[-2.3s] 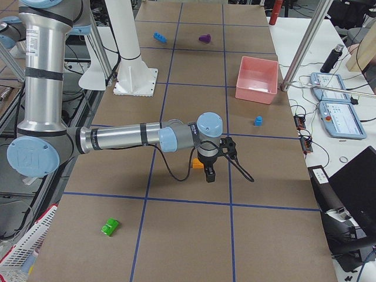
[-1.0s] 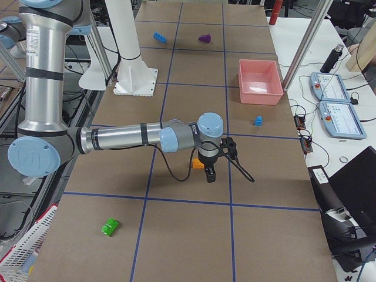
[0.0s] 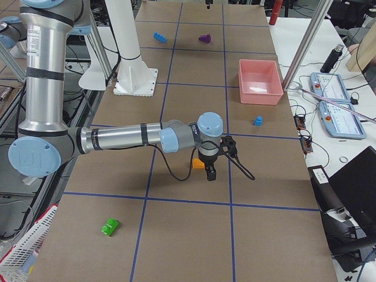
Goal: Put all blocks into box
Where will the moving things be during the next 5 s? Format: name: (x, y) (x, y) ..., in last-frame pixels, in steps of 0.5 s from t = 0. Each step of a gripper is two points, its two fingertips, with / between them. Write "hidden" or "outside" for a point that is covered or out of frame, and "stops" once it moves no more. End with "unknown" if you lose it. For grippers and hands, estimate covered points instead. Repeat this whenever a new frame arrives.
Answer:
purple block: (205, 39) (205, 39) (205, 39) (205, 38) (211, 40) (218, 43) (228, 51) (239, 59) (247, 69) (250, 81) (250, 82)
orange block: (198, 163) (198, 163) (198, 163) (198, 163) (198, 163) (198, 163) (198, 163) (198, 162) (202, 155) (220, 129) (248, 93)
robot's left gripper: (211, 4)/(208, 9) (209, 24)/(204, 29) (207, 32)/(203, 37) (208, 36)/(205, 39) (209, 41)/(208, 42) (218, 44)/(219, 45) (231, 47)/(232, 48) (242, 55)/(244, 56) (248, 64)/(250, 66) (244, 58)/(248, 62) (224, 41)/(227, 44)
robot's right gripper: (204, 160)/(210, 178) (203, 158)/(209, 176) (202, 157)/(208, 174) (201, 157)/(207, 174) (207, 151)/(212, 167) (204, 153)/(207, 168) (201, 156)/(203, 171) (197, 156)/(199, 170) (199, 157)/(200, 162) (221, 126)/(221, 131) (251, 84)/(251, 88)

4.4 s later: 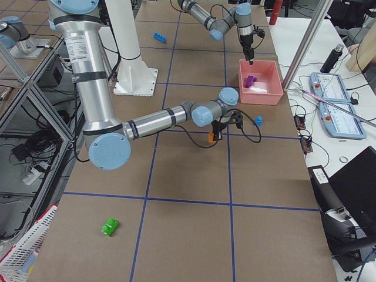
orange block: (214, 137) (242, 101) (261, 77) hidden hidden hidden hidden hidden hidden hidden hidden
long blue block: (160, 38) (160, 38) (160, 38) (160, 38) (160, 38) (160, 38) (160, 38) (160, 37) (159, 37) (167, 37) (185, 37)
robot's left gripper: (247, 61)/(250, 65) (228, 45)/(231, 48) (212, 32)/(214, 35) (195, 30)/(194, 35) (177, 35)/(172, 41) (167, 34)/(161, 39) (164, 34)/(158, 39) (162, 36)/(156, 41) (160, 39)/(158, 41) (168, 38)/(166, 40) (185, 39)/(184, 40)
robot's right gripper: (214, 135)/(215, 140) (246, 91)/(246, 96) (260, 74)/(259, 78) (258, 67)/(255, 75) (260, 62)/(255, 74) (263, 60)/(258, 73) (255, 89)/(251, 104) (219, 128)/(216, 144) (183, 162)/(182, 180) (136, 189)/(139, 208) (118, 207)/(126, 225)

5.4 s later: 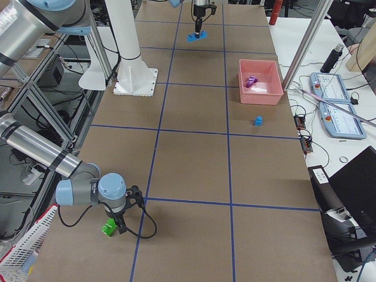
long blue block: (197, 36) (214, 41) (232, 45) (245, 47) (256, 49) (262, 56) (259, 73) hidden hidden (259, 74) (259, 74)
green block: (110, 227) (110, 227) (110, 227) (112, 226) (115, 225) (116, 224) hidden hidden (255, 86) (255, 78) (250, 85)
robot's left gripper: (198, 37)/(197, 39) (223, 41)/(223, 43) (235, 45)/(236, 47) (242, 48)/(243, 50) (258, 49)/(260, 51) (264, 50)/(266, 52) (260, 53)/(263, 58) (256, 47)/(260, 52) (249, 29)/(250, 36) (237, 9)/(236, 16) (228, 0)/(226, 6)
robot's right gripper: (115, 210)/(121, 229) (112, 211)/(118, 230) (110, 214)/(116, 234) (106, 216)/(111, 235) (107, 222)/(109, 230) (128, 209)/(130, 216) (176, 177)/(177, 184) (231, 124)/(231, 130) (254, 84)/(254, 89) (256, 72)/(255, 76) (251, 76)/(250, 80)

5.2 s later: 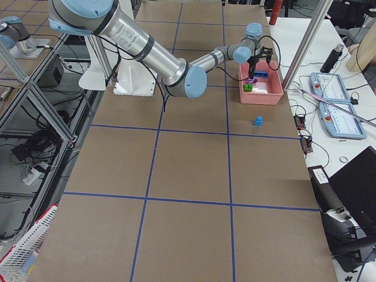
small blue block: (258, 121) (258, 121) (258, 121) (258, 121) (258, 121) (258, 121) (266, 102) (276, 77) (271, 78) (263, 84) (256, 90)
robot's left gripper: outside/(223, 6) outside/(215, 4) outside/(211, 3) outside/(210, 3) outside/(209, 2) outside/(209, 2) outside/(209, 2) outside/(209, 2) outside outside outside
robot's right gripper: (253, 72)/(252, 79) (261, 78)/(260, 91) (253, 107)/(253, 118) (252, 117)/(253, 128) (254, 115)/(256, 126) (256, 117)/(258, 126) (263, 116)/(264, 120) (280, 78)/(280, 82) (266, 67)/(265, 72) (255, 63)/(253, 74) (237, 85)/(237, 97)

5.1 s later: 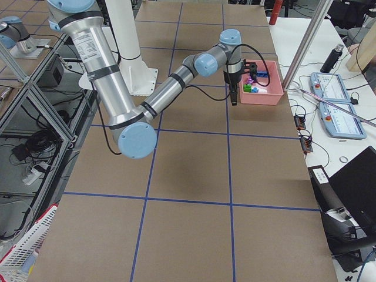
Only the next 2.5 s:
robot's right gripper: (234, 92)/(235, 104) (210, 143)/(212, 161) (195, 165)/(193, 186) (193, 164)/(192, 183) stops

